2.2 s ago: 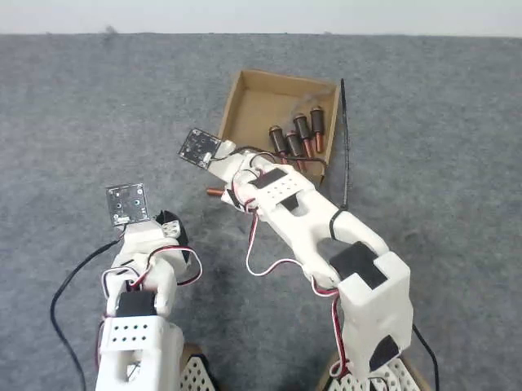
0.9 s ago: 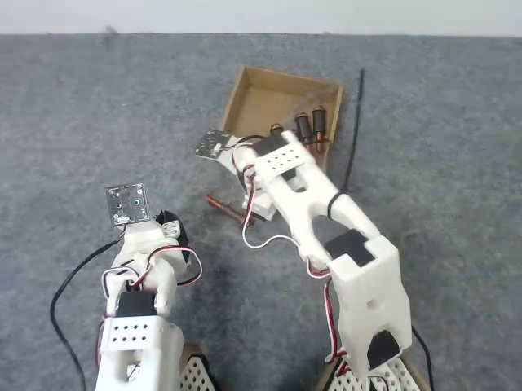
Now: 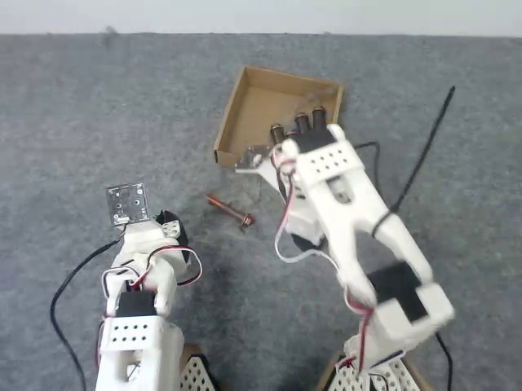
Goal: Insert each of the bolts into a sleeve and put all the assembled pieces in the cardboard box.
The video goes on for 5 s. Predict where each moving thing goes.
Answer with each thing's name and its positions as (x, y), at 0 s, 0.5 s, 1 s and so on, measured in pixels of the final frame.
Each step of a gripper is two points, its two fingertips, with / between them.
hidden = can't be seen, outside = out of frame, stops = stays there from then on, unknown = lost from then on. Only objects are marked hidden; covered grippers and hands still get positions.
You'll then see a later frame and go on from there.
black sleeve: hidden hidden hidden (402, 219) (401, 218) (396, 214) (393, 213) (389, 212) (385, 211) stops
left gripper: (157, 215)/(164, 212) (157, 215)/(164, 212) (157, 215)/(164, 212) (157, 218)/(164, 216) (158, 228)/(165, 227) (174, 218)/(183, 224) (210, 206)/(215, 225) (232, 204)/(234, 230) (236, 206)/(237, 226) (237, 209)/(237, 218) (237, 209)/(241, 216)
right gripper: (306, 233)/(318, 226) (338, 229)/(350, 224) (368, 226)/(381, 224) (389, 225)/(402, 225) (393, 222)/(408, 223) (388, 218)/(403, 218) (385, 216)/(400, 216) (382, 215)/(396, 214) (377, 215)/(392, 213) stops

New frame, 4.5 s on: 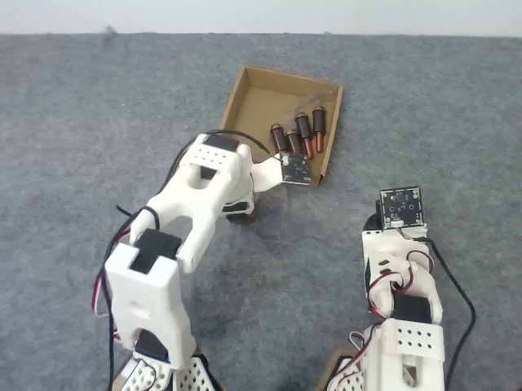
copper bolt: (232, 209) (232, 216) (231, 223) hidden hidden hidden hidden hidden hidden hidden hidden
black sleeve: (382, 212) (382, 211) (382, 210) (378, 191) (374, 173) (365, 161) (353, 153) (342, 145) (328, 141) (317, 145) (323, 171)
left gripper: (237, 209)/(237, 218) (237, 209)/(241, 216) (237, 209)/(244, 215) (205, 220)/(213, 224) (173, 230)/(183, 232) (159, 233)/(169, 234) (156, 231)/(166, 230) stops
right gripper: (374, 215)/(389, 213) (374, 214)/(389, 213) (374, 213)/(389, 212) (370, 194)/(386, 192) (365, 174)/(383, 172) (356, 162)/(374, 160) (344, 155)/(362, 153) (332, 147)/(350, 146) (318, 144)/(336, 141) (307, 148)/(327, 143) (313, 174)/(332, 169)

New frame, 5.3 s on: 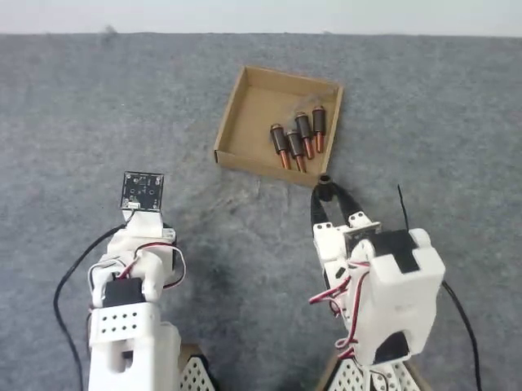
copper bolt: hidden hidden (156, 172) (184, 159) (220, 144) (248, 138) (264, 146) (281, 154) (283, 157) stops
black sleeve: (325, 187) (327, 183) (327, 183) (323, 184) (319, 185) (312, 187) (302, 191) (292, 194) stops
left gripper: (153, 230)/(163, 228) (152, 220)/(162, 218) (150, 177)/(161, 175) (176, 156)/(188, 153) (208, 139)/(222, 136) (235, 132)/(249, 129) (253, 139)/(267, 138) (271, 146)/(285, 147) (274, 149)/(288, 150) stops
right gripper: (316, 188)/(334, 184) (316, 185)/(336, 181) (316, 185)/(336, 181) (313, 187)/(332, 182) (308, 189)/(327, 183) (301, 191)/(320, 185) (291, 195)/(310, 188) (282, 200)/(299, 191) stops

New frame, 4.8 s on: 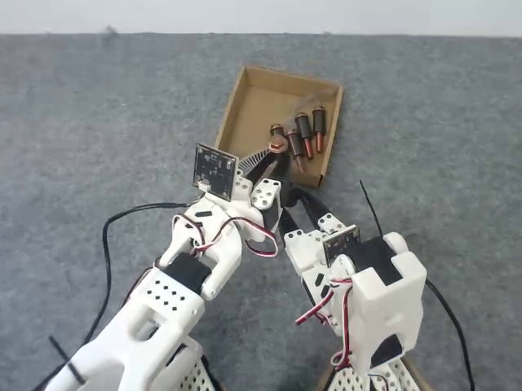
copper bolt: (283, 160) (284, 163) (286, 172) (290, 186) (294, 189) (297, 191) stops
black sleeve: (290, 194) (290, 194) (290, 194) (294, 194) (296, 193) (298, 191) stops
left gripper: (273, 152)/(287, 154) (275, 155)/(288, 156) (277, 163)/(290, 165) (281, 176)/(295, 177) (282, 176)/(306, 183) (283, 173)/(312, 184) (284, 172)/(313, 183) (261, 163)/(279, 168) (213, 159)/(221, 158) (174, 176)/(181, 175) (166, 198)/(174, 196)
right gripper: (281, 200)/(299, 191) (280, 200)/(298, 191) (280, 200)/(298, 191) (283, 200)/(302, 191) (285, 199)/(305, 190) (288, 198)/(307, 188) stops

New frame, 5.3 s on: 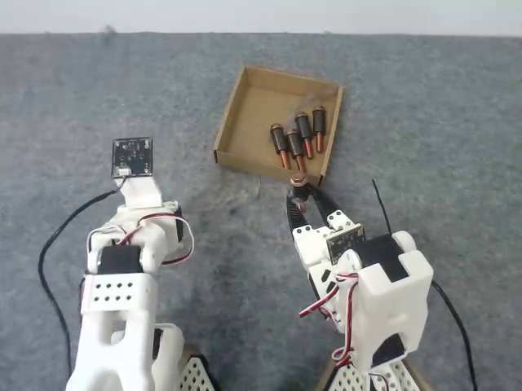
copper bolt: (300, 191) (300, 190) (300, 190) (311, 174) (313, 131) (292, 109) (275, 117) (267, 140) (262, 150) (269, 147) (270, 147)
black sleeve: (300, 190) (300, 190) (300, 190) (311, 174) (312, 128) (290, 104) (273, 111) (264, 134) (258, 144) (266, 142) (267, 142)
left gripper: (162, 211)/(170, 209) (153, 213)/(161, 212) (145, 216)/(153, 214) (141, 221)/(148, 219) (142, 224)/(149, 222) (145, 226)/(153, 225) (148, 229)/(156, 227) stops
right gripper: (290, 196)/(309, 186) (290, 196)/(309, 186) (290, 196)/(309, 186) (300, 180)/(320, 170) (301, 133)/(320, 122) (281, 109)/(299, 99) (266, 115)/(282, 108) (260, 135)/(278, 128) (261, 141)/(282, 133) (281, 137)/(300, 130) (315, 147)/(332, 144)

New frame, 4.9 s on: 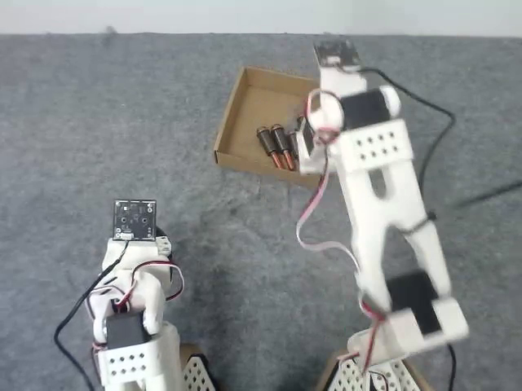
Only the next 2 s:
right gripper: (311, 139)/(328, 135) (333, 179)/(348, 177) (353, 216)/(365, 216) (360, 243)/(369, 242) (361, 253)/(369, 252)

